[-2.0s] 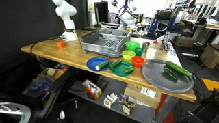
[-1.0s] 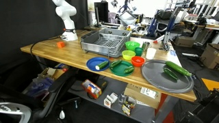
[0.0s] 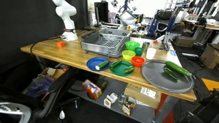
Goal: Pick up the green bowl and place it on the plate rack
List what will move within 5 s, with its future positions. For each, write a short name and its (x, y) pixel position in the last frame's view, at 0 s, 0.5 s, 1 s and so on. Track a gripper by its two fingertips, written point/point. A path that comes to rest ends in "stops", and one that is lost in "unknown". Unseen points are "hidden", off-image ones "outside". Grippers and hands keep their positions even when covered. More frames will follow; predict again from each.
gripper: (205, 11)/(199, 8) (201, 13)/(194, 9) (174, 21)/(163, 19) (159, 29)/(148, 26) (156, 30)/(145, 27) (153, 31)/(142, 28) (147, 39)/(138, 34) (144, 43)/(137, 38) (141, 47)/(135, 42) (139, 47)/(135, 44) (139, 46)/(139, 46)

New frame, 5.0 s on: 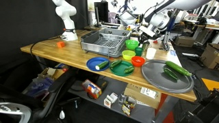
green bowl: (132, 44) (133, 42) (134, 40) (133, 36) (126, 33) (118, 32) (114, 33) (113, 36) (112, 38) (112, 40) (112, 41)
gripper: (139, 46)/(139, 46) (140, 44)/(139, 44) (141, 42)/(141, 41) (142, 37)/(142, 37) (136, 32)/(136, 32) (127, 31)/(127, 31) (123, 34)/(123, 34) (121, 38)/(121, 38) (121, 41)/(118, 40) (123, 38)/(116, 36) (124, 28)/(116, 25)

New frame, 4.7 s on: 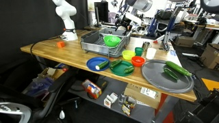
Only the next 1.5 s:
gripper: (124, 34)/(116, 31) (125, 24)/(117, 19) (125, 24)/(117, 20) unknown

